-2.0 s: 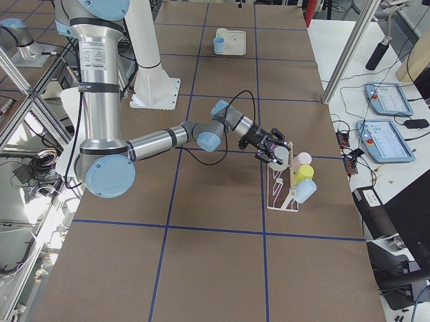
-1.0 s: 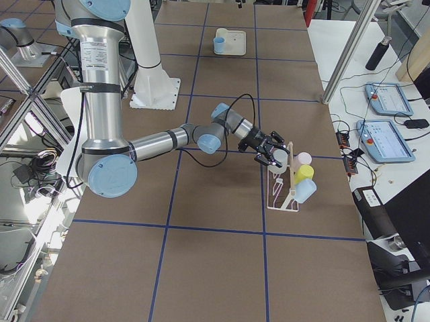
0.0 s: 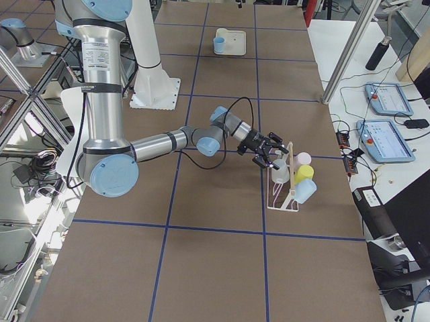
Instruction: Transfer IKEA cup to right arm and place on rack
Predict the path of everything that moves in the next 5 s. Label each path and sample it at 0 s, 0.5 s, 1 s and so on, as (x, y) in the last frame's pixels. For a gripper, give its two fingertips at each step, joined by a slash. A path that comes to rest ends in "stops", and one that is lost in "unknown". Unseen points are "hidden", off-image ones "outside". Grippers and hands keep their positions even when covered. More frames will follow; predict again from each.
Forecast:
cream cup: (222, 36) (222, 36) (222, 36) (222, 36) (222, 36) (222, 36) (222, 36) (222, 35) (223, 35) (226, 32) (233, 22)
robot's left gripper: (244, 2)/(241, 7) (244, 2)/(241, 8) (245, 3)/(241, 8) (245, 3)/(243, 8) (240, 6)/(239, 12) (232, 15)/(230, 21) (228, 21)/(227, 26) (226, 25)/(224, 30) (225, 29)/(224, 30) (226, 27)/(226, 28) (233, 17)/(233, 17)
robot's right gripper: (280, 168)/(287, 155) (279, 156)/(288, 138) (275, 143)/(286, 124) (260, 137)/(275, 128) (248, 117)/(263, 121) (240, 103)/(253, 112) (235, 107)/(247, 115) (234, 108)/(247, 116) (234, 108)/(247, 116) (234, 107)/(248, 115) (235, 99)/(249, 106)

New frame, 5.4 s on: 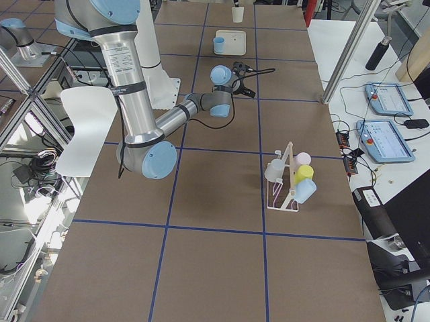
cream cup: (238, 14) (237, 22) (237, 31) (236, 39) (233, 48) (231, 56) (228, 63) (228, 63) (233, 69) (239, 77) (246, 85)
robot's left gripper: (238, 9)/(238, 9) (243, 6)/(243, 6) (239, 23)/(239, 23) (234, 38)/(234, 38) (228, 53)/(228, 52) (227, 58)/(227, 58) (226, 60)/(226, 60) (226, 60)/(227, 60) (230, 57)/(234, 53) (231, 47)/(233, 47) (232, 29)/(231, 33)
robot's right gripper: (237, 89)/(251, 95) (229, 78)/(244, 83) (224, 76)/(239, 80) (221, 72)/(237, 76) (220, 70)/(236, 74) (219, 68)/(234, 72) (219, 67)/(234, 71) (220, 67)/(232, 70) (222, 71)/(233, 73) (232, 80)/(243, 82) (240, 88)/(252, 88)

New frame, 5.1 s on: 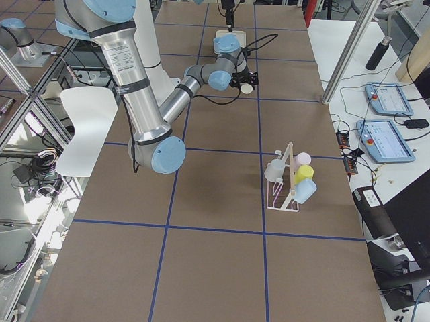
cream cup: (247, 87) (267, 96) (273, 108) (275, 121) (277, 130) (278, 135) (279, 141) (279, 146) (278, 149) (278, 151) (277, 153)
robot's left gripper: (233, 26)/(231, 31) (240, 12)/(236, 18) stops
robot's right gripper: (242, 90)/(254, 89) (262, 103)/(276, 97) (277, 119)/(289, 109) (275, 130)/(286, 119) (277, 135)/(287, 125) (279, 143)/(288, 133) (279, 150)/(288, 139) (278, 152)/(288, 142) (278, 156)/(287, 146) (278, 158)/(287, 148) (277, 159)/(286, 149)

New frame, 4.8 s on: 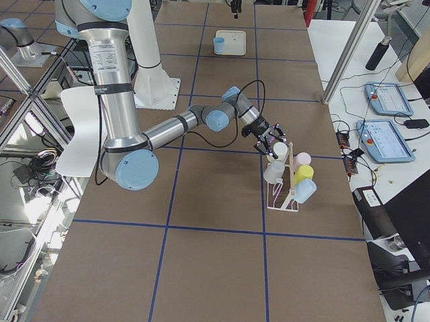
robot's left gripper: (240, 12)/(237, 18) (240, 12)/(237, 18) (240, 12)/(237, 18) (240, 12)/(237, 18) (240, 12)/(237, 18) (237, 13)/(235, 18) (227, 26)/(226, 31) (223, 32)/(223, 38) (220, 37)/(220, 41) (219, 39)/(219, 40) (220, 37)/(220, 37)
robot's right gripper: (277, 158)/(287, 148) (276, 159)/(285, 149) (276, 159)/(286, 148) (279, 149)/(289, 137) (277, 133)/(288, 120) (260, 117)/(275, 110) (248, 99)/(263, 100) (244, 90)/(258, 95) stops

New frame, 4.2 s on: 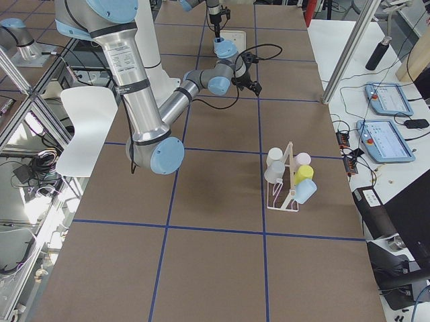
light blue cup: (219, 45) (222, 41) (225, 36) (228, 33) (227, 37) (225, 41) (224, 46) (223, 54) (222, 61) (223, 63) (225, 64)
robot's left gripper: (220, 38)/(220, 42) (219, 38)/(219, 39) (222, 33)/(222, 34) (228, 27)/(228, 27) (233, 29)/(233, 29) (224, 39)/(224, 39) (224, 46)/(224, 46) (222, 54)/(222, 54) (220, 59)/(220, 59) (220, 60)/(220, 60) (222, 58)/(223, 55)
robot's right gripper: (243, 90)/(257, 94) (243, 90)/(257, 94) (242, 88)/(256, 93) (235, 81)/(249, 86) (225, 74)/(239, 80) (221, 69)/(236, 75) (219, 68)/(233, 72) (216, 67)/(231, 70) (214, 65)/(229, 68) (215, 65)/(228, 68) (218, 67)/(229, 69)

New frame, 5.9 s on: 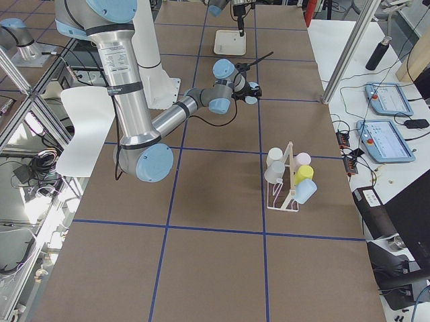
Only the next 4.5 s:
light blue cup: (252, 93) (261, 123) (269, 153) (277, 180) (279, 180) (281, 181) (280, 182) (278, 184) (275, 186) (274, 186)
robot's left gripper: (243, 35)/(242, 36) (248, 11)/(244, 16) (248, 6)/(244, 11) stops
robot's right gripper: (246, 100)/(258, 98) (262, 130)/(275, 122) (270, 166)/(282, 154) (278, 188)/(288, 175) (282, 186)/(292, 173) (283, 188)/(292, 175) (282, 189)/(291, 176) (282, 188)/(290, 175) (281, 186)/(292, 168) (285, 171)/(297, 153)

